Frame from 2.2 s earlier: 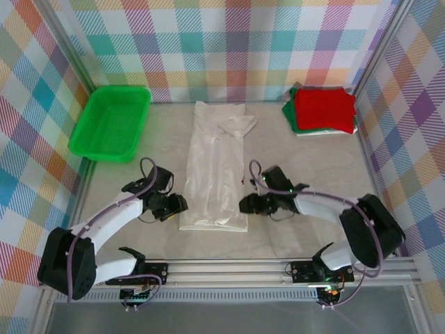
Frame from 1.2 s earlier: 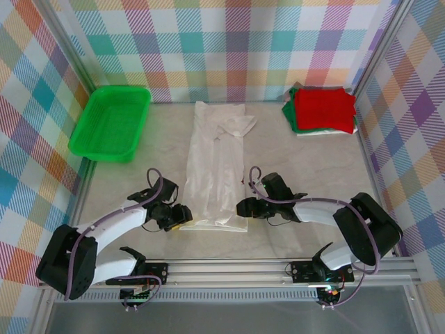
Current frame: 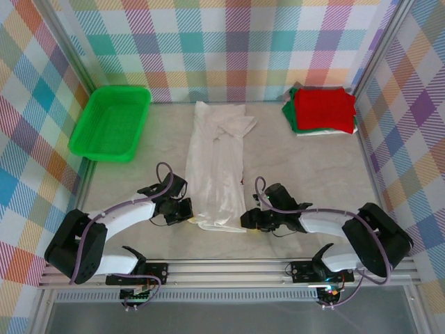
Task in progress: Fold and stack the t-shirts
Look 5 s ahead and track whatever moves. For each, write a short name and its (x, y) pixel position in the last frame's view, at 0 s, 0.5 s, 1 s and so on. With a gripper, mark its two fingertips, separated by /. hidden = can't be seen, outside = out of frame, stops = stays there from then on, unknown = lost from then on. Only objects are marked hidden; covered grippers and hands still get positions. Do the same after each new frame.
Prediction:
white t-shirt with red print: (216, 168) (216, 168) (217, 167) (218, 166) (223, 171) (223, 157) (223, 150) (222, 148) (222, 148) (222, 148) (219, 165)
robot's left gripper: (190, 216)/(190, 216) (191, 215)/(191, 215) (191, 216)/(191, 216) (193, 212)/(193, 212) (194, 222)/(194, 222) (196, 175)/(196, 174) (196, 154)/(196, 154) (188, 127)/(198, 124) (194, 162)/(203, 161) (195, 181)/(202, 179) (186, 197)/(194, 194)
robot's right gripper: (240, 224)/(247, 226) (236, 222)/(242, 224) (238, 222)/(241, 223) (245, 211)/(245, 211) (258, 223)/(258, 223) (254, 176)/(254, 176) (247, 150)/(247, 150) (244, 126)/(249, 128) (238, 159)/(239, 160) (238, 181)/(239, 181) (239, 189)/(240, 190)

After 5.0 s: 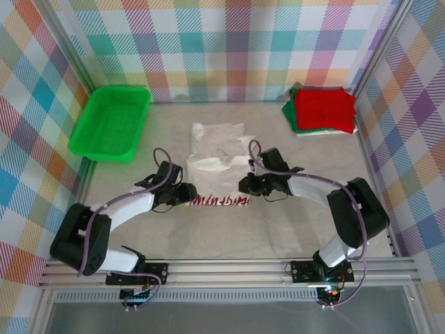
white t-shirt with red print: (219, 165) (219, 165) (219, 165) (220, 165) (219, 166) (218, 167) (218, 169) (224, 183) (227, 169) (223, 160) (220, 158)
robot's left gripper: (185, 197)/(194, 194) (181, 203)/(191, 199) (186, 205)/(194, 201) (191, 196)/(195, 195) (189, 197)/(189, 197) (188, 198)/(188, 198) (186, 201)/(186, 201) (190, 201)/(190, 201) (194, 155)/(194, 155) (179, 138)/(191, 135) (196, 146)/(205, 144)
robot's right gripper: (239, 189)/(240, 189) (239, 182)/(242, 183) (239, 185)/(243, 186) (243, 192)/(247, 194) (243, 198)/(249, 200) (238, 200)/(243, 202) (244, 202)/(244, 202) (254, 200)/(255, 200) (257, 155)/(257, 155) (249, 130)/(255, 133) (235, 151)/(237, 152)

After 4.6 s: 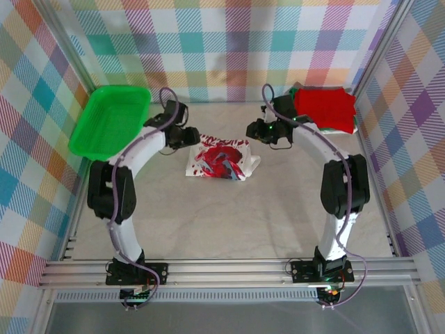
white t-shirt with red print: (222, 159) (220, 157) (219, 157) (218, 156) (217, 155) (217, 150) (245, 131) (293, 103) (310, 102) (322, 100) (323, 103)
robot's left gripper: (184, 142)/(196, 140) (194, 146)/(203, 144) (194, 137)/(205, 134) (186, 164)/(197, 162) (187, 162)/(197, 160) (184, 162)/(196, 159) (181, 141)/(203, 137) (196, 145)/(218, 145) (199, 146)/(221, 147) (198, 146)/(220, 147) (194, 143)/(217, 144)
robot's right gripper: (246, 135)/(251, 137) (236, 155)/(238, 156) (239, 141)/(246, 145) (242, 157)/(254, 163) (228, 155)/(237, 160) (231, 153)/(232, 154) (258, 128)/(259, 128) (298, 95)/(299, 95) (318, 94)/(319, 94) (337, 95)/(338, 95) (339, 100)/(363, 98)

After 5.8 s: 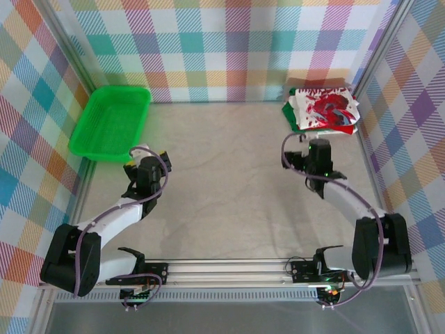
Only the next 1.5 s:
robot's left gripper: (134, 162)/(159, 154) (126, 175)/(151, 168) (133, 172)/(156, 167) (142, 164)/(166, 163)
robot's right gripper: (288, 153)/(313, 151) (298, 172)/(323, 173) (300, 160)/(323, 162) (291, 163)/(313, 162)

